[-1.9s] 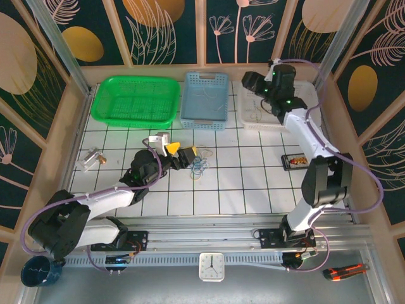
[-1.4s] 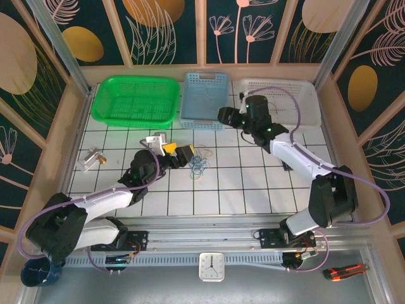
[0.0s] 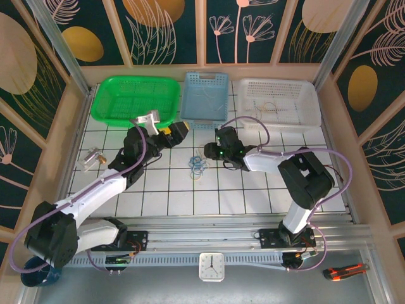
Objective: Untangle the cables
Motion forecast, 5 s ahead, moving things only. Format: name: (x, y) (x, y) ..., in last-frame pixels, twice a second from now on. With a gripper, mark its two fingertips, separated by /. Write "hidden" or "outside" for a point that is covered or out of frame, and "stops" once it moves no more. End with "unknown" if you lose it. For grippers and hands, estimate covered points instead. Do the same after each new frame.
yellow cable: (203, 156) (203, 156) (204, 155) (206, 155) (213, 167) (218, 171) (218, 171) (218, 171) (218, 171) (220, 166) (221, 159)
white cable: (199, 163) (199, 163) (199, 163) (201, 161) (202, 163) (204, 164) (204, 164) (204, 164) (204, 164) (206, 163) (211, 162)
blue cable: (198, 165) (198, 165) (198, 164) (201, 161) (204, 164) (205, 165) (205, 165) (205, 165) (205, 165) (208, 163) (212, 162)
blue and yellow cable bundle: (197, 168) (197, 168) (197, 167) (200, 163) (203, 164) (204, 165) (204, 165) (204, 165) (204, 165) (207, 164) (212, 163)
robot's left gripper: (172, 128)/(186, 124) (173, 136)/(187, 131) (170, 151)/(185, 146) (171, 154)/(186, 152) (172, 155)/(187, 153) (173, 154)/(188, 152) (175, 154)/(190, 152) (176, 153)/(190, 151) (176, 153)/(190, 151) (176, 153)/(190, 150) (179, 152)/(192, 150)
robot's right gripper: (207, 150)/(214, 150) (206, 149)/(208, 149) (206, 145)/(206, 145) (206, 149)/(206, 149) (210, 158)/(212, 158) (215, 154)/(223, 153) (222, 172)/(233, 174) (220, 163)/(228, 166) (222, 169)/(229, 173) (228, 162)/(228, 162) (228, 150)/(228, 150)

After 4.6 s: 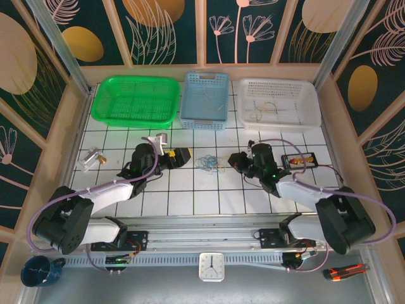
yellow cable: (221, 165) (221, 157) (214, 159) (210, 158) (209, 156) (208, 153) (208, 151) stops
robot's left gripper: (176, 152)/(190, 150) (181, 152)/(193, 150) (190, 152)/(200, 150) (195, 147)/(200, 143) (199, 152)/(202, 148) (200, 152)/(203, 149) (200, 153)/(202, 150) (202, 155)/(204, 151) (204, 150)/(205, 148) (200, 154)/(203, 149) (203, 151)/(205, 147)
robot's right gripper: (229, 159)/(229, 159) (226, 149)/(226, 149) (217, 150)/(217, 150) (216, 151)/(216, 151) (217, 147)/(217, 147) (214, 143)/(214, 143) (213, 141)/(213, 141) (210, 141)/(210, 141) stops

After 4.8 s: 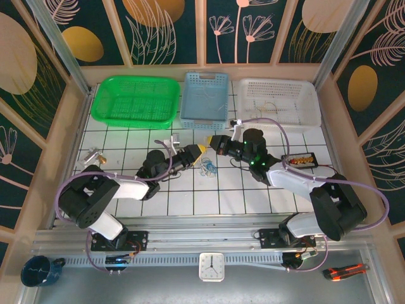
yellow cable: (205, 149) (205, 151) (204, 152) (202, 148) (202, 147) (202, 136) (201, 131) (202, 128) (204, 129) (205, 125) (225, 117)
blue cable: (209, 168) (206, 167) (203, 167) (202, 167) hidden (201, 167) stops
blue and yellow cable bundle: (208, 168) (205, 168) (202, 167) (202, 167) hidden (200, 167) stops
robot's left gripper: (202, 152)/(205, 148) (203, 148)/(204, 146) (203, 147)/(203, 147) (203, 139)/(203, 139) (203, 139)/(203, 139) (206, 130)/(206, 130) (207, 124)/(207, 124) (207, 132)/(207, 132) (210, 135)/(210, 135) (211, 135)/(211, 135) (199, 142)/(204, 146)
robot's right gripper: (208, 139)/(208, 139) (207, 143)/(207, 143) (211, 148)/(211, 148) (207, 160)/(214, 160) (195, 158)/(206, 157) (200, 158)/(203, 158) (202, 160)/(208, 160) (222, 142)/(231, 145) (215, 130)/(218, 138) (211, 130)/(211, 131) (241, 111)/(241, 111)

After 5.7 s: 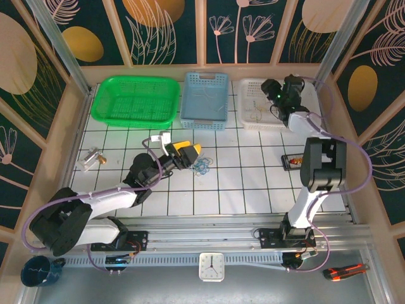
yellow cable: (259, 105) (256, 113) stops
white cable: (201, 163) (201, 163) (201, 163) (201, 163) (201, 163) (201, 163) (200, 163) (200, 163) (200, 159) (206, 150) (210, 131)
blue cable: (202, 166) (202, 166) (202, 166) (202, 166) (202, 166) (202, 166) (202, 166) (202, 166) hidden (208, 163) (215, 165)
blue and yellow cable bundle: (201, 167) (201, 167) (201, 167) (201, 167) (201, 167) (201, 167) (201, 167) (201, 167) hidden (208, 165) (213, 169)
robot's left gripper: (190, 143)/(199, 145) (185, 146)/(198, 145) (170, 144)/(186, 141) (173, 158)/(188, 160) (170, 164)/(186, 167) (178, 157)/(192, 161) (187, 156)/(187, 156) (193, 148)/(193, 148) (201, 143)/(201, 143) (205, 130)/(205, 130) (202, 104)/(202, 104)
robot's right gripper: (266, 84)/(272, 93) (258, 93)/(266, 101) (224, 125)/(234, 129) (217, 146)/(228, 149) (218, 148)/(229, 151) (219, 149)/(230, 152) (220, 150)/(230, 153) (208, 158)/(219, 157) (199, 158)/(211, 155) (202, 158)/(212, 157) (210, 166)/(219, 166)

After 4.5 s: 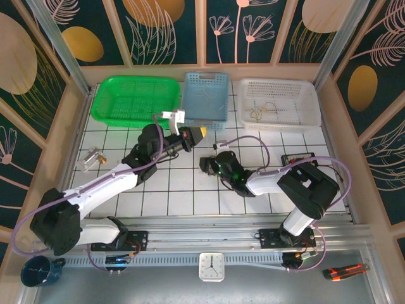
white cable: (206, 150) (210, 131) (215, 108) (209, 98) (214, 129) (218, 138) (222, 141) (226, 145) (228, 137) (218, 136) (205, 138)
blue cable: (208, 163) (215, 165) (216, 150) (201, 129) (216, 163) (220, 169) (220, 168) (220, 167) (222, 167) (215, 169) (205, 171)
blue and yellow cable bundle: (208, 165) (213, 169) (212, 153) (201, 133) (214, 168) (217, 175) (217, 175) (217, 175) (218, 175) (214, 177) (209, 178)
robot's left gripper: (205, 129)/(205, 129) (202, 104)/(202, 104) (206, 59)/(206, 59) (208, 49)/(208, 49) (210, 88)/(210, 88) (207, 115)/(207, 115) (209, 118)/(209, 118) (204, 115)/(211, 119) (178, 132)/(195, 136) (186, 152)/(202, 160) (194, 155)/(208, 165)
robot's right gripper: (203, 158)/(212, 157) (210, 166)/(219, 166) (211, 169)/(220, 169) (212, 170)/(221, 170) (213, 146)/(224, 145) (208, 135)/(220, 130) (205, 134)/(216, 128) (206, 128)/(206, 128) (216, 106)/(216, 106) (201, 104)/(201, 104) (187, 111)/(187, 111)

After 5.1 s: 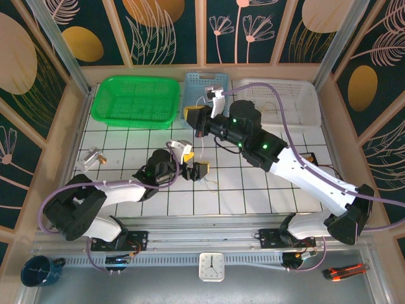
white cable: (202, 139) (201, 124) (212, 106) (241, 83) (249, 71) (285, 72) (254, 104) (234, 117) (227, 122) (211, 122) (212, 123)
blue cable: (203, 172) (202, 161) (203, 149) (207, 136) (216, 133) (266, 130) (241, 154) (212, 158) (231, 169) (197, 170) (216, 169)
blue and yellow cable bundle: (208, 179) (204, 167) (201, 160) (200, 162) (198, 163) (194, 166) (190, 170) (187, 171) stops
robot's left gripper: (194, 154)/(208, 163) (201, 156)/(206, 158) (200, 159)/(203, 161) (200, 164)/(200, 164) (198, 167)/(198, 167) (196, 168)/(196, 168) (189, 158)/(204, 166) (190, 145)/(205, 155) (200, 146)/(214, 158) (199, 141)/(214, 152) (200, 146)/(212, 154)
robot's right gripper: (185, 111)/(185, 111) (181, 96)/(181, 96) (211, 46)/(211, 46) outside outside outside (251, 53)/(251, 53) (223, 67)/(223, 67) (207, 76)/(207, 76) (192, 83)/(192, 83) (190, 81)/(190, 81)

